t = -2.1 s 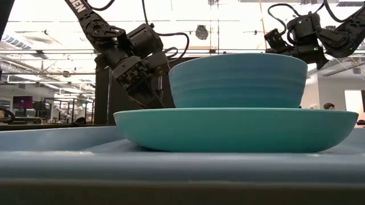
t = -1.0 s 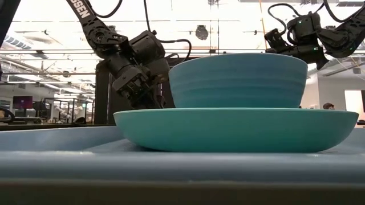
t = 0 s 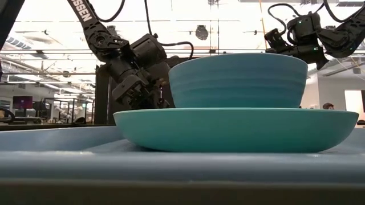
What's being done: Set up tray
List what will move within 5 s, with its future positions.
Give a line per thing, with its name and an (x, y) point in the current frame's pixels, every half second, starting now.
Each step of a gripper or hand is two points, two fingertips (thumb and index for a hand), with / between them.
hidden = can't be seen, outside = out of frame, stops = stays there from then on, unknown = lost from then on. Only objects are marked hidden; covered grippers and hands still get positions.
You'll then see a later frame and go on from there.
left gripper: (164, 129)/(179, 125) (165, 129)/(180, 125) (168, 128)/(179, 125) (171, 126)/(176, 124) (172, 126)/(176, 125) (170, 127)/(174, 126) (181, 112)/(186, 109) (190, 94)/(198, 85) (197, 90)/(206, 77) (193, 101)/(206, 90) (187, 116)/(203, 108)

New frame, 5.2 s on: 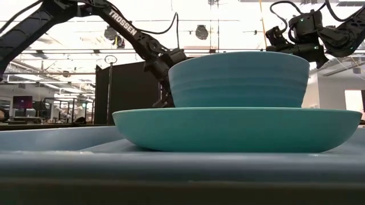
left gripper: (185, 122)/(202, 116) (186, 123)/(202, 117) (189, 123)/(204, 118) (193, 123)/(206, 118) (190, 116)/(203, 111) (180, 116)/(192, 112) (172, 118)/(184, 116) (170, 116)/(185, 113) (185, 107)/(197, 101) (192, 99)/(202, 91) (191, 102)/(202, 94)
right gripper: (262, 73)/(269, 77) (262, 73)/(269, 77) (262, 72)/(269, 76) (262, 72)/(269, 76) (263, 75)/(270, 79) (264, 79)/(271, 83) (265, 81)/(272, 85) (266, 83)/(273, 87) (268, 86)/(275, 90) stops

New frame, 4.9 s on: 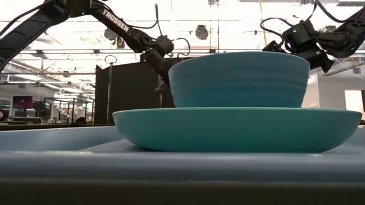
left gripper: (191, 101)/(202, 93) (189, 105)/(200, 97) (187, 108)/(198, 101) (190, 101)/(198, 95) (192, 93)/(199, 88) (193, 90)/(198, 86) (189, 93)/(194, 89) (187, 98)/(192, 94) (185, 102)/(189, 98) stops
right gripper: (269, 88)/(276, 91) (269, 87)/(276, 91) (269, 86)/(275, 90) (263, 88)/(270, 92) (255, 96)/(262, 99) (246, 105)/(253, 107) (235, 107)/(242, 110) (226, 106)/(233, 108) (217, 104)/(224, 106) (218, 104)/(224, 106) (210, 106)/(217, 109)

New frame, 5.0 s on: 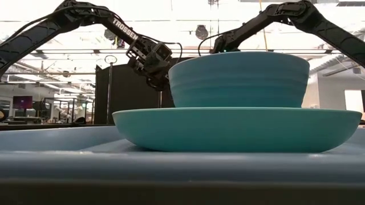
left gripper: (186, 101)/(190, 97) (186, 101)/(190, 97) (186, 101)/(191, 97) (187, 101)/(192, 97) (189, 100)/(194, 96) (188, 101)/(193, 97) (186, 106)/(192, 102) (179, 112)/(186, 108) (175, 117)/(183, 113) (175, 119)/(182, 115) (175, 122)/(182, 118)
right gripper: (210, 106)/(217, 109) (214, 97)/(221, 99) (227, 111)/(234, 114) (230, 114)/(237, 117) (227, 103)/(234, 106) (228, 105)/(235, 107) (230, 108)/(237, 110) stops

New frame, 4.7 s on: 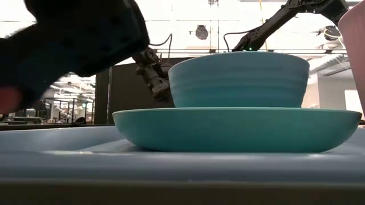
left gripper: (175, 121)/(182, 117) (175, 122)/(182, 119) (172, 124)/(182, 120) (169, 125)/(181, 122) (167, 126)/(181, 123) (169, 126)/(183, 122) (172, 126)/(186, 121) (176, 125)/(189, 120) (178, 125)/(191, 120) (180, 123)/(193, 118) (182, 121)/(195, 116)
human hand: (3, 48)/(14, 99) (18, 20)/(44, 74) (24, 32)/(62, 64) (30, 44)/(80, 54) (36, 54)/(99, 45) (47, 54)/(124, 41) (62, 45)/(160, 23) (79, 55)/(218, 17) (120, 57)/(268, 16) (152, 56)/(289, 18) (143, 66)/(275, 30)

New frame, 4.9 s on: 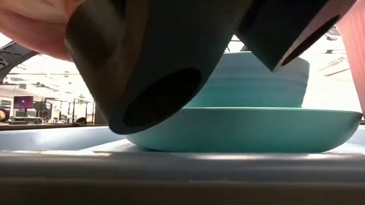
left gripper: (181, 122)/(194, 117) (185, 117)/(197, 111) (189, 111)/(200, 106) (192, 107)/(202, 101) (193, 104)/(202, 98) (194, 102)/(202, 95) (193, 101)/(202, 94) (190, 105)/(199, 98) (191, 107)/(198, 101) (192, 107)/(199, 100) (195, 103)/(201, 97)
human hand: (148, 71)/(285, 31) (124, 47)/(234, 25) (99, 24)/(183, 19) (78, 5)/(137, 13) (66, 7)/(111, 9) (55, 10)/(84, 5) (52, 10)/(70, 3) (82, 7)/(94, 10) (108, 16)/(117, 21) (111, 25)/(120, 23) (110, 20)/(131, 26)

